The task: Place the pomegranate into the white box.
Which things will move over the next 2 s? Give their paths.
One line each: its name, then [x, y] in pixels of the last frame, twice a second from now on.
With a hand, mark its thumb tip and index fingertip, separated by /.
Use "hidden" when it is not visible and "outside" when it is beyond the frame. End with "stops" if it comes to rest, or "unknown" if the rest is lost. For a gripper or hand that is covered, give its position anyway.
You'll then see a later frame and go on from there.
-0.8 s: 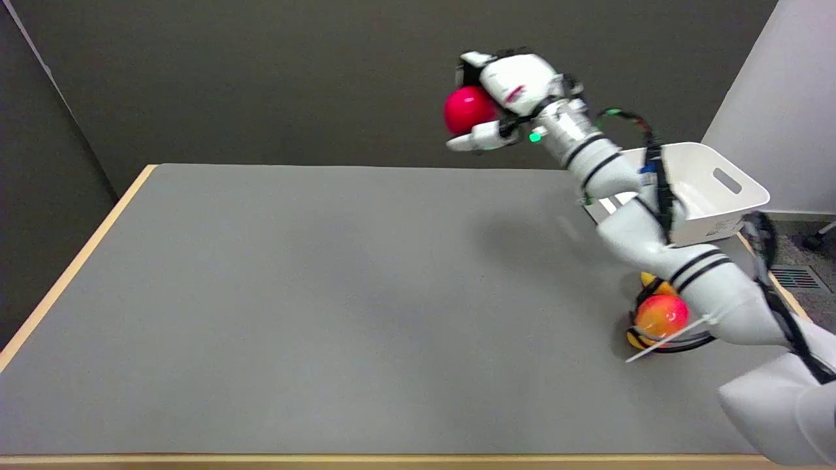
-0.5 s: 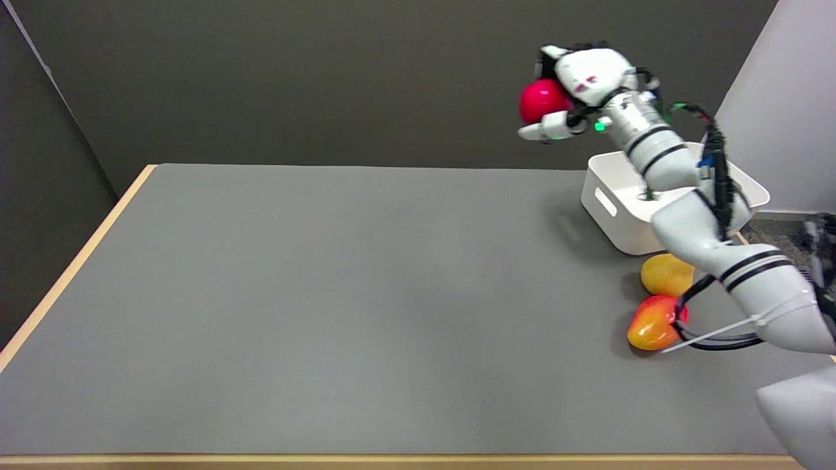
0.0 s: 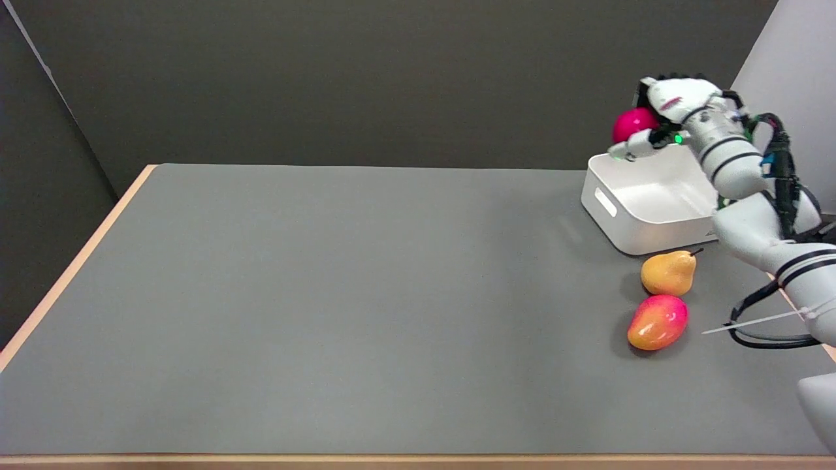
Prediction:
red pomegranate: [636, 128] [682, 161] [667, 169] [652, 177] [637, 185]
white robot hand: [611, 151]/[639, 104] [657, 180]/[686, 138] [631, 158]/[656, 110] [606, 135]/[626, 82] [580, 112]/[596, 54]

